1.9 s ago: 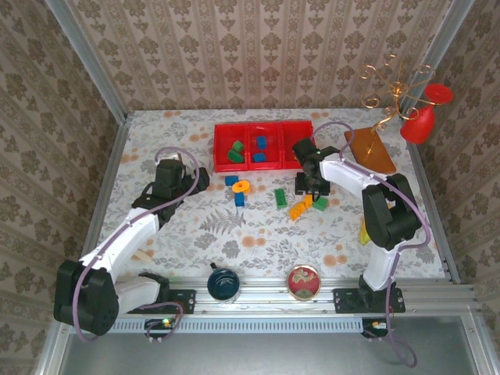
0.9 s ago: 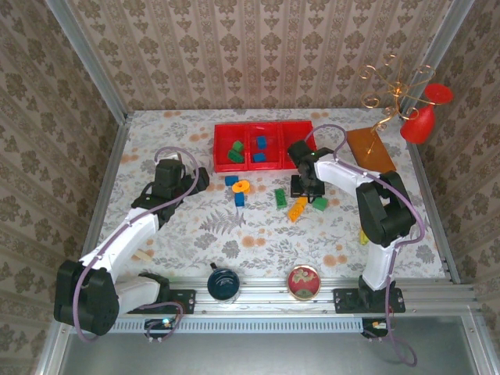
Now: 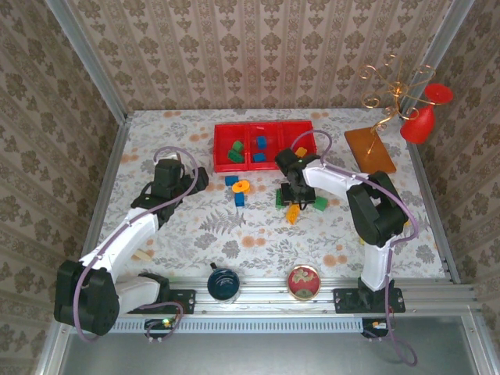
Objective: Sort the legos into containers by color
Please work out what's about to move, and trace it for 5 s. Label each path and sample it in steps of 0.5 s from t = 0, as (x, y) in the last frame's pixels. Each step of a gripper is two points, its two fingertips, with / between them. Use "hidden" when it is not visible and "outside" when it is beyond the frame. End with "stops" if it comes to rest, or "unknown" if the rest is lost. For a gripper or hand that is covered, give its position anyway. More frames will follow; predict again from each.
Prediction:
small yellow lego brick: (295, 204) hidden hidden hidden hidden hidden hidden hidden hidden (293, 138) (293, 138)
robot's left gripper: (174, 181)/(200, 173) (174, 181)/(200, 173) (174, 181)/(200, 173) (174, 181)/(200, 173) (174, 181)/(200, 173) (174, 181)/(200, 173) (175, 181)/(201, 173) (181, 182)/(207, 177) (201, 180)/(228, 181) (236, 190)/(261, 196) (252, 190)/(275, 197)
robot's right gripper: (289, 203)/(304, 202) (294, 207)/(310, 206) (299, 208)/(313, 207) (296, 206)/(310, 205) (297, 202)/(305, 202) (299, 156)/(307, 156) (295, 142)/(302, 142) (291, 143)/(302, 142) (294, 145)/(307, 144) (314, 164)/(333, 165) (323, 175)/(352, 181)

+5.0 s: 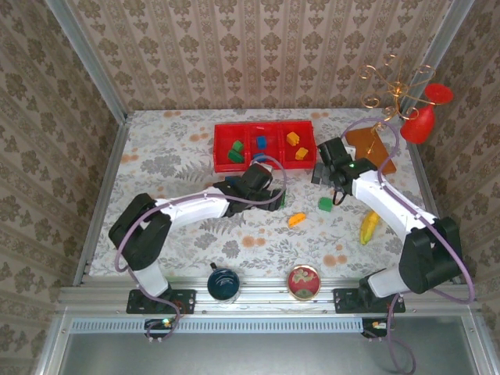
long green lego brick: (280, 198) hidden hidden hidden hidden hidden hidden hidden hidden (227, 155) (227, 155)
robot's left gripper: (253, 190)/(276, 197) (266, 190)/(287, 197) (273, 194)/(289, 201) (277, 198)/(285, 202) (269, 193)/(276, 197) (231, 160)/(239, 161) (220, 152)/(228, 154) (225, 146)/(232, 147) (220, 143)/(232, 145) (208, 141)/(231, 143) (179, 163)/(207, 161)
robot's right gripper: (323, 175)/(352, 181) (326, 177)/(355, 184) (327, 177)/(356, 184) (327, 176)/(356, 184) (328, 176)/(357, 184) (328, 175)/(357, 183) (326, 175)/(355, 183) (319, 176)/(348, 183) (300, 183)/(329, 187) (277, 191)/(306, 191) (256, 196)/(284, 194)

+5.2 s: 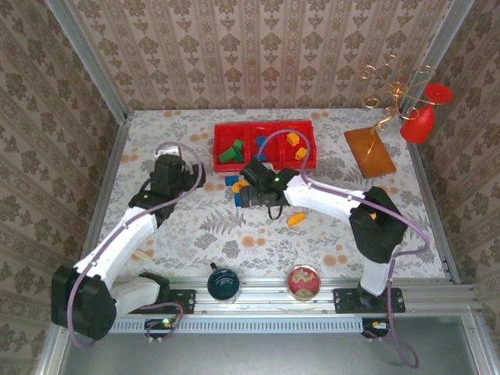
blue lego brick: (239, 199) hidden hidden hidden hidden hidden hidden hidden hidden hidden (268, 157)
robot's left gripper: (168, 173)/(196, 168) (157, 188)/(185, 180) (156, 193)/(183, 184) (157, 194)/(184, 185) (158, 194)/(185, 185) (159, 195)/(186, 186) (160, 194)/(187, 185) (161, 194)/(188, 185) (164, 195)/(190, 186) (172, 194)/(197, 185) (180, 189)/(206, 182)
robot's right gripper: (248, 199)/(275, 197) (231, 202)/(256, 198) (226, 202)/(249, 199) (230, 203)/(250, 200) (239, 204)/(250, 202) (244, 205)/(251, 203) (260, 198)/(269, 197) (277, 181)/(285, 180) (267, 152)/(275, 151) (265, 142)/(273, 141) (264, 146)/(279, 142)

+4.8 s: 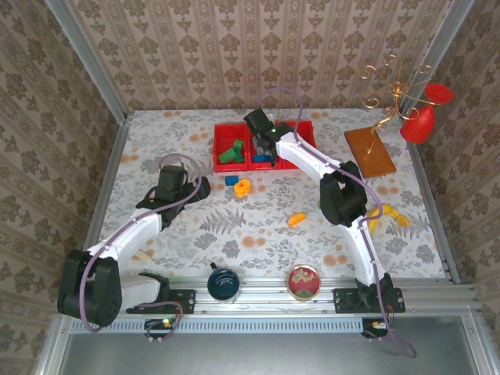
robot's left gripper: (177, 191)/(203, 184) (187, 179)/(212, 174) (205, 174)/(228, 174) (213, 174)/(236, 174) (217, 175)/(239, 176) (219, 176)/(240, 176) (220, 177)/(238, 178) (222, 177)/(238, 177) (224, 177)/(235, 177) (224, 178)/(235, 178) (230, 170)/(240, 170)
robot's right gripper: (265, 146)/(278, 142) (273, 149)/(294, 146) (291, 164)/(321, 164) (300, 167)/(330, 169) (304, 167)/(334, 171) stops

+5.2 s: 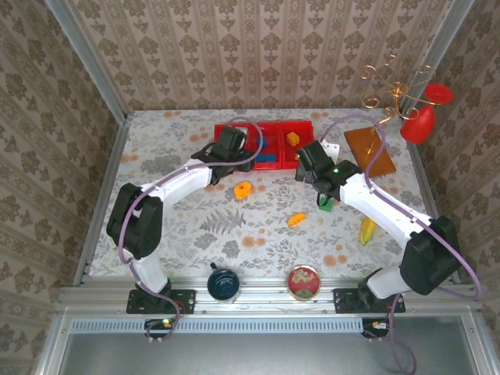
robot's left gripper: (239, 157)/(250, 158) (258, 134)/(269, 137) (258, 134)/(268, 137) (259, 131)/(271, 134) (253, 132)/(271, 138) (234, 128)/(260, 135) (202, 149)/(230, 152) (180, 169)/(208, 167) (176, 172)/(204, 168) stops
robot's right gripper: (308, 169)/(337, 175) (315, 170)/(345, 178) (316, 173)/(346, 181) (316, 173)/(346, 181) (316, 175)/(346, 183) (308, 187)/(337, 195) (291, 202)/(319, 209) (283, 207)/(310, 215) (280, 209)/(306, 218) (284, 214)/(305, 222) (288, 217)/(304, 222)

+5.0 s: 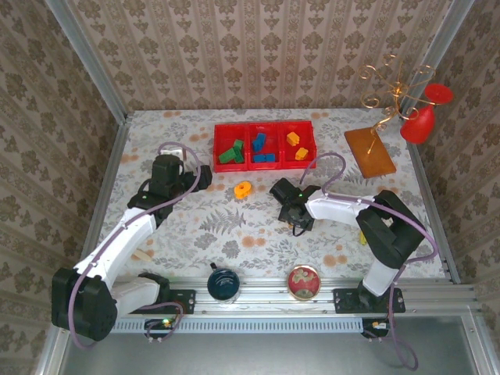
curved orange-yellow lego brick: (296, 220) hidden hidden hidden hidden hidden hidden (292, 153) (293, 153) hidden (294, 152)
robot's left gripper: (177, 174)/(205, 170) (178, 174)/(205, 170) (177, 174)/(205, 170) (177, 174)/(204, 170) (176, 176)/(204, 171) (175, 177)/(202, 172) (175, 177)/(202, 172) (175, 177)/(202, 172) (174, 177)/(201, 172) (172, 182)/(198, 175) (169, 184)/(196, 177)
robot's right gripper: (288, 217)/(304, 222) (297, 220)/(303, 221) (300, 204)/(306, 206) (307, 165)/(313, 166) (301, 149)/(308, 150) (296, 146)/(302, 147) (293, 147)/(298, 148) (288, 142)/(299, 142) (287, 142)/(304, 143) (259, 175)/(287, 174) (240, 191)/(267, 189)

